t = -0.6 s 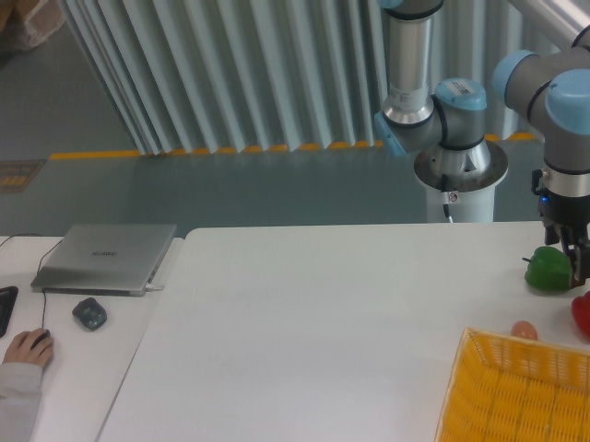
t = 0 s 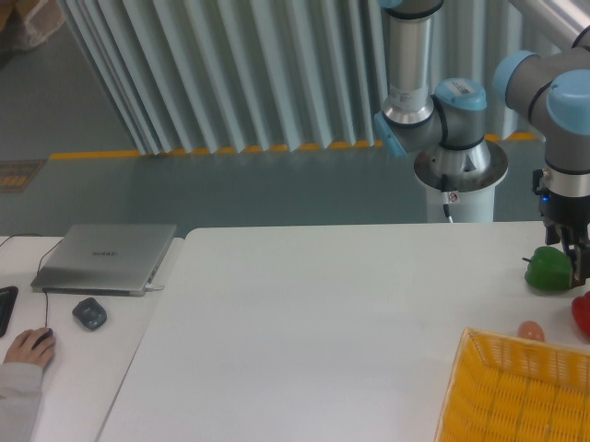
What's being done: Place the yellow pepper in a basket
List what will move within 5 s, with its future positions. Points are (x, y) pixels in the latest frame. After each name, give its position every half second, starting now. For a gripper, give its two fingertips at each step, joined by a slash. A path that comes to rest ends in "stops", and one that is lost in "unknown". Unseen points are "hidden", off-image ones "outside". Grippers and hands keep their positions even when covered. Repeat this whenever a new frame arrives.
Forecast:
gripper: (578, 284)/(553, 246) outside/(578, 238) outside/(582, 235) outside outside outside outside outside outside outside outside

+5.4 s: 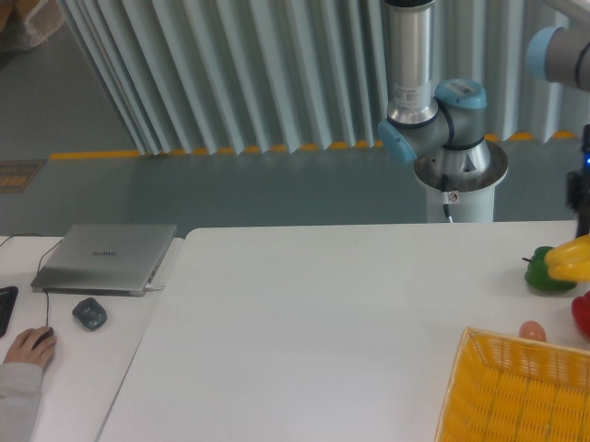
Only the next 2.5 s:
yellow bell pepper: (577, 260) (560, 324) (545, 393) (569, 402) (551, 406) (549, 403)
gripper: outside/(580, 253) (581, 337)/(566, 329) (569, 392)/(543, 378) (565, 379)/(514, 354) (569, 303)/(519, 279) outside/(558, 245)

